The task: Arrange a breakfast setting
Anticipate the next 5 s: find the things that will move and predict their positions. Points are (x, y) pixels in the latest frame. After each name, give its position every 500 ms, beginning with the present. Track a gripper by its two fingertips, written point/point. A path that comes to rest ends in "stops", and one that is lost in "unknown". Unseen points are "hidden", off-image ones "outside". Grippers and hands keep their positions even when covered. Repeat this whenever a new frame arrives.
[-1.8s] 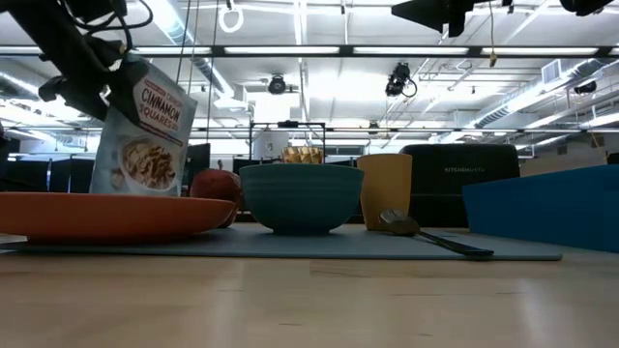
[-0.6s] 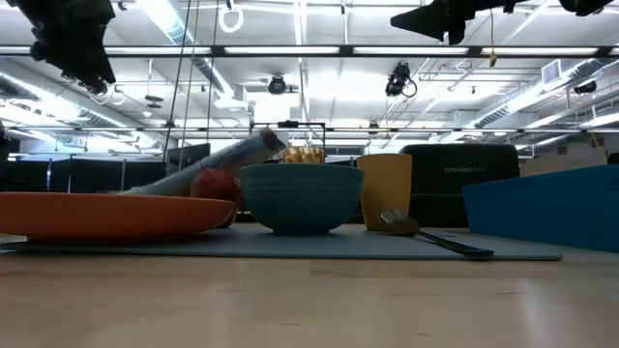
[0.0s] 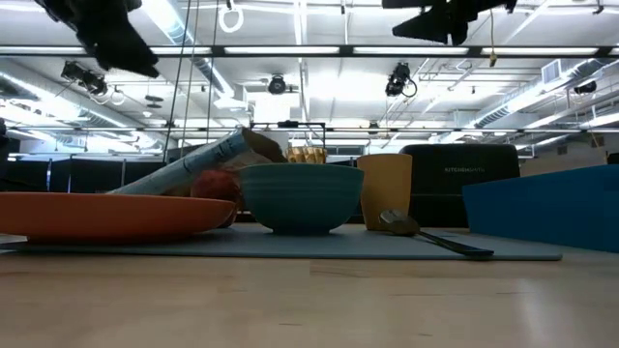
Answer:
brown bagel: hidden hidden hidden hidden hidden hidden (436, 95) (348, 39) (184, 34) (134, 124) (110, 186)
robot's left gripper: (156, 78)/(156, 66) (181, 77)/(169, 58) (183, 21)/outside (188, 42)/(161, 13) (187, 41)/(160, 13) (185, 42)/(158, 13) (186, 28)/outside outside outside outside outside
robot's right gripper: (382, 5)/(392, 32) (417, 57)/(428, 61) (439, 110)/(441, 108) (450, 140)/(447, 139) (453, 154)/(450, 153) (458, 143)/(458, 143) (448, 84)/(447, 84) (375, 26)/(375, 26) (240, 13)/(239, 11) (160, 128)/(160, 123) (170, 187)/(168, 173)

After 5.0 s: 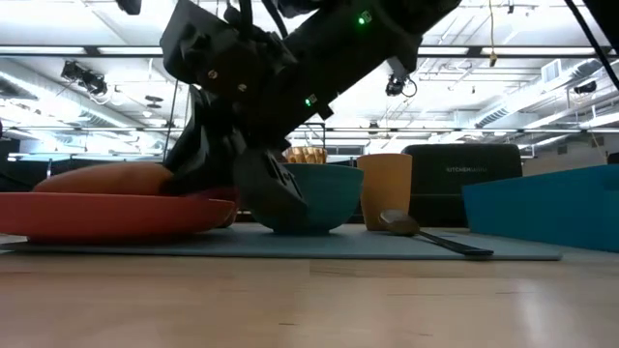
robot's left gripper: outside outside (195, 20)/(183, 0) (194, 40)/(188, 26) (182, 49)/(170, 33) (178, 80)/(167, 67) (169, 100)/(168, 99) (168, 94)/(168, 94) stops
robot's right gripper: (170, 187)/(168, 173) (193, 155)/(190, 138) (307, 68)/(307, 69) (428, 40)/(427, 49) (466, 47)/(466, 49) (479, 70)/(479, 70) (478, 102)/(477, 103) stops

